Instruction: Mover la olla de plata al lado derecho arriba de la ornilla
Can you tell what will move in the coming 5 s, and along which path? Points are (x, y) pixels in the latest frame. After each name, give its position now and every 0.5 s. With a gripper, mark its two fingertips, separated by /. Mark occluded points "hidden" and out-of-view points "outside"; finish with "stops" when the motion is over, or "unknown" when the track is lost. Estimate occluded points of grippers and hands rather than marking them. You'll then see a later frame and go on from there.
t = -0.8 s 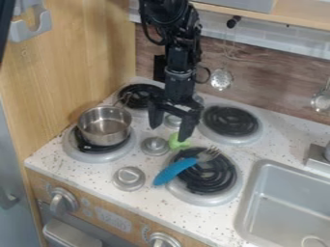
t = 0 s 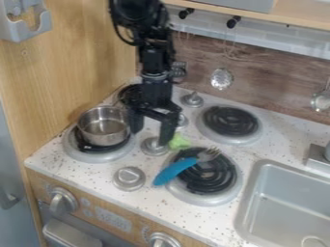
small silver pot: (105, 125) (105, 125) (105, 125) (104, 125) (103, 129) (101, 132) (137, 130) (179, 122) (199, 116) (213, 111) (231, 112)
black robot gripper: (135, 133)/(162, 145) (125, 132)/(151, 145) (114, 132)/(141, 144) (107, 132)/(132, 144) (112, 138)/(129, 146) (118, 143)/(126, 148) (154, 145)/(160, 148) (196, 141)/(200, 144) (215, 135)/(220, 138) (228, 130)/(233, 133) (246, 130)/(250, 133)

